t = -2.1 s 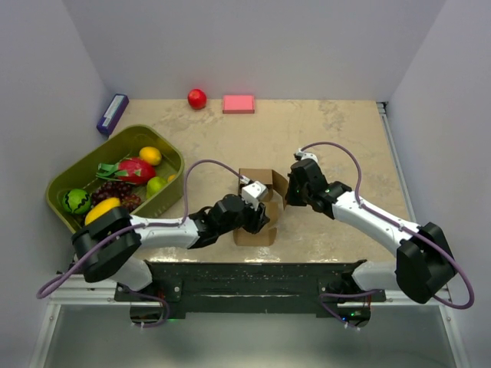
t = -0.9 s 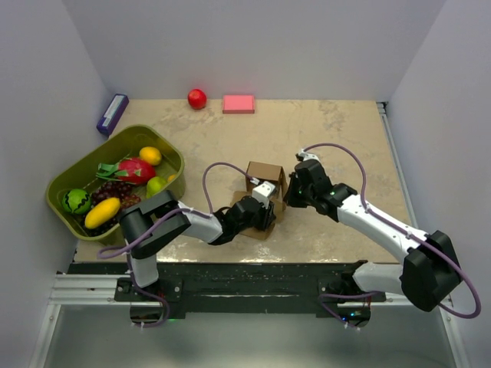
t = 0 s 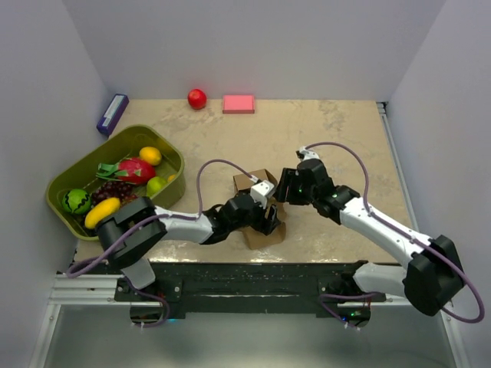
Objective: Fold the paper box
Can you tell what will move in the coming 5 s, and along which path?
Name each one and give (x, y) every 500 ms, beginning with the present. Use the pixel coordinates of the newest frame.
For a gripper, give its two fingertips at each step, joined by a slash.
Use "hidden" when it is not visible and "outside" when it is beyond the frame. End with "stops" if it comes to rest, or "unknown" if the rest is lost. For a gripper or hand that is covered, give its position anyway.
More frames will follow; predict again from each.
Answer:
robot's left gripper: (267, 211)/(280, 221) (237, 183)/(253, 193) (239, 158)/(255, 168) (248, 165)/(260, 176) (253, 167)/(259, 174) (255, 167)/(259, 173) (256, 168)/(259, 173) (257, 167)/(260, 172) (256, 167)/(261, 172) (257, 168)/(262, 176) (259, 168)/(264, 174)
robot's right gripper: (274, 194)/(288, 195) (284, 186)/(301, 186) (276, 192)/(290, 190) (272, 191)/(286, 188) (267, 192)/(281, 188) (264, 190)/(277, 186) (262, 190)/(273, 185) (258, 188)/(271, 183) (258, 187)/(265, 184) (263, 183)/(267, 182) (267, 182)/(269, 182)

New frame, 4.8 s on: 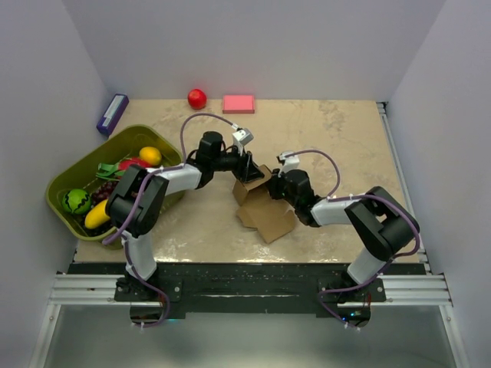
brown cardboard box: (262, 204) (262, 204) (264, 203) (265, 203) (265, 203) (265, 203) (263, 202) (267, 201) (263, 184) stops
robot's left gripper: (259, 169)/(264, 175) (259, 168)/(264, 174) (256, 165)/(265, 172) (248, 158)/(260, 168) (245, 163)/(259, 177) (251, 175)/(262, 192) (246, 172)/(254, 183) (244, 166)/(246, 169) (234, 168)/(234, 168) (236, 169)/(236, 169) (227, 159)/(243, 173)
robot's right gripper: (267, 182)/(269, 182) (267, 182)/(269, 182) (265, 181)/(280, 179) (273, 193)/(290, 192) (287, 203)/(305, 204) (288, 201)/(306, 202) (289, 199)/(307, 201) (290, 199)/(309, 201) (289, 191)/(308, 193) (280, 183)/(295, 187) (285, 182)/(286, 182)

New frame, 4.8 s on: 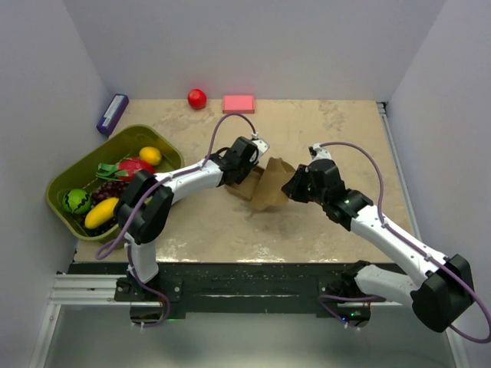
brown cardboard box: (262, 184) (270, 179) (274, 176) (265, 176) (257, 176) (251, 178) (247, 182) (242, 185) stops
small pink toy: hidden hidden (307, 190) (307, 190) (307, 190) (307, 190) (307, 190) (307, 190) (308, 190) (297, 179) (266, 156)
robot's left gripper: (232, 167)/(239, 174) (229, 129)/(247, 149) (249, 148)/(258, 169) (258, 157)/(261, 166) (259, 156)/(259, 156) (229, 148)/(229, 148) (224, 159)/(224, 159) stops
robot's right gripper: (283, 188)/(284, 188) (281, 165)/(281, 165) (275, 179)/(275, 179) (273, 182)/(273, 182) (271, 175)/(292, 163) (298, 140)/(324, 141) (301, 191)/(323, 194) (301, 192)/(318, 194) (303, 189)/(313, 191) (291, 177)/(301, 176) (238, 174)/(249, 168)

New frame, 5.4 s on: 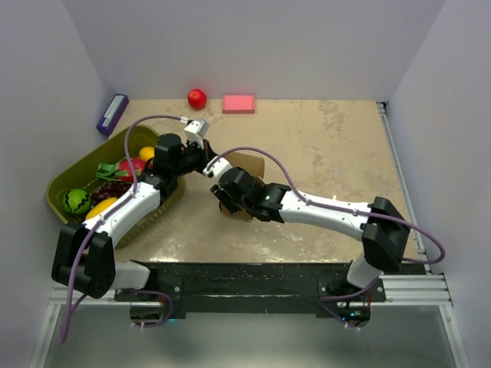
brown cardboard box: (242, 186) (241, 184) (242, 184) (242, 184) (242, 184) (242, 183) (245, 189) (249, 190) (251, 189) (252, 188) (256, 186)
small pink toy: hidden hidden hidden hidden hidden (246, 192) (247, 196) (253, 201) (257, 202) (258, 202) (261, 200)
robot's left gripper: (225, 159)/(225, 159) (224, 160)/(224, 160) (224, 160)/(224, 160) (225, 160)/(225, 160) (225, 160)/(225, 160) (225, 160)/(225, 160) (226, 157)/(231, 161) (220, 149)/(233, 163) (218, 170)/(235, 183) (221, 185)/(233, 191) (236, 187)/(236, 187)
robot's right gripper: (227, 198)/(235, 190) (240, 192)/(247, 184) (238, 198)/(249, 186) (236, 199)/(250, 183) (254, 176)/(277, 165) (256, 186)/(275, 177) (261, 181)/(263, 181) (267, 179)/(267, 179) (270, 179)/(270, 179) (270, 179)/(270, 179) (273, 177)/(273, 177)

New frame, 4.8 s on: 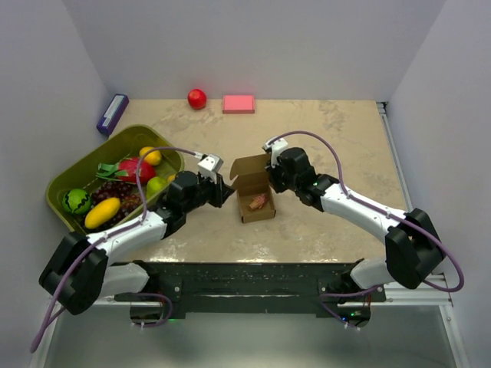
brown cardboard box: (252, 188) (264, 183) (260, 183) (261, 185) (261, 189) (260, 195) stops
small pink toy: (258, 202) (267, 197) (261, 197) (262, 197) (262, 194) (262, 196) (262, 196) (262, 196) hidden hidden hidden
robot's left gripper: (231, 188)/(233, 189) (247, 183)/(247, 183) (251, 178)/(251, 178) (249, 184)/(249, 184) (246, 191)/(246, 191) (242, 195)/(248, 197) (236, 193)/(252, 202) (227, 172)/(245, 183) (250, 172)/(257, 177) (247, 192)/(253, 196) (244, 178)/(252, 182)
robot's right gripper: (271, 178)/(271, 178) (279, 175)/(279, 174) (277, 179)/(277, 179) (277, 181)/(278, 181) (273, 186)/(278, 186) (267, 190)/(292, 192) (275, 189)/(299, 188) (268, 167)/(294, 166) (258, 176)/(270, 176) (257, 194)/(268, 194) (261, 188)/(279, 189)

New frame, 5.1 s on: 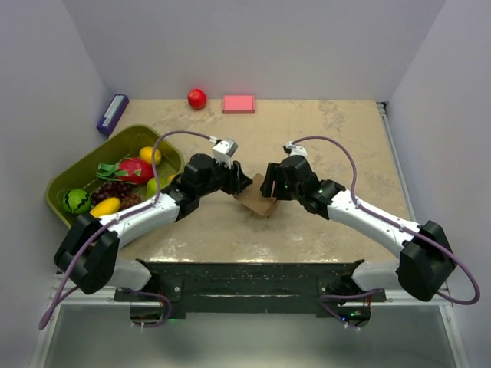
brown cardboard box: (258, 195) (256, 196) (256, 197) (256, 199) (258, 201) (258, 206) (257, 208) stops
robot's left gripper: (244, 177)/(252, 181) (246, 174)/(254, 178) (243, 180)/(252, 184) (239, 181)/(252, 187) (245, 189)/(256, 193) (246, 201)/(252, 203) (241, 191)/(253, 196) (240, 192)/(251, 197) (237, 199)/(249, 203) (236, 189)/(251, 196) (236, 180)/(250, 189)
robot's right gripper: (261, 188)/(279, 189) (263, 188)/(282, 189) (268, 194)/(288, 197) (266, 193)/(287, 197) (266, 194)/(287, 198) (267, 198)/(288, 203) (268, 198)/(287, 202) (274, 203)/(286, 206) (274, 206)/(285, 209) (268, 202)/(280, 205) (274, 206)/(279, 207)

